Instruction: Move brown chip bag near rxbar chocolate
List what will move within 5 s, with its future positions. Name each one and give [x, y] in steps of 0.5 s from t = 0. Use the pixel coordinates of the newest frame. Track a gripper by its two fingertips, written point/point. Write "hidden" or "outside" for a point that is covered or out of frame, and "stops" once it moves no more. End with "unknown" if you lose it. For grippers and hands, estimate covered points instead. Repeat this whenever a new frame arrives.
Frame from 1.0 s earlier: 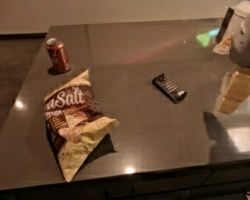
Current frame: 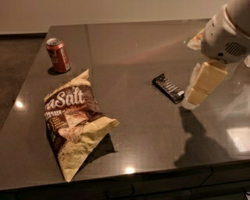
brown chip bag: [75, 122] [75, 122] [75, 122] [75, 122] [75, 122] [75, 122] [75, 122] [74, 121] [72, 118] [76, 113] [87, 102]
robot gripper: [187, 106]/[189, 46] [161, 106]/[165, 48] [139, 115]/[145, 57] [121, 127]/[126, 66] [108, 138]/[111, 74] [98, 147]/[98, 81] [95, 151]/[94, 85] [91, 148]/[90, 94] [88, 132]/[90, 111] [98, 119]/[98, 108] [108, 105]/[107, 98]

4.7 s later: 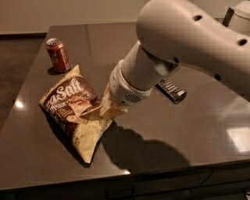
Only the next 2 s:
brown chip bag: [78, 111] [91, 98] [105, 85] [116, 76] [124, 76]
robot gripper: [101, 114]/[100, 107] [111, 101]/[111, 94] [122, 87]/[121, 80] [131, 78]/[131, 72] [140, 79]/[140, 73]

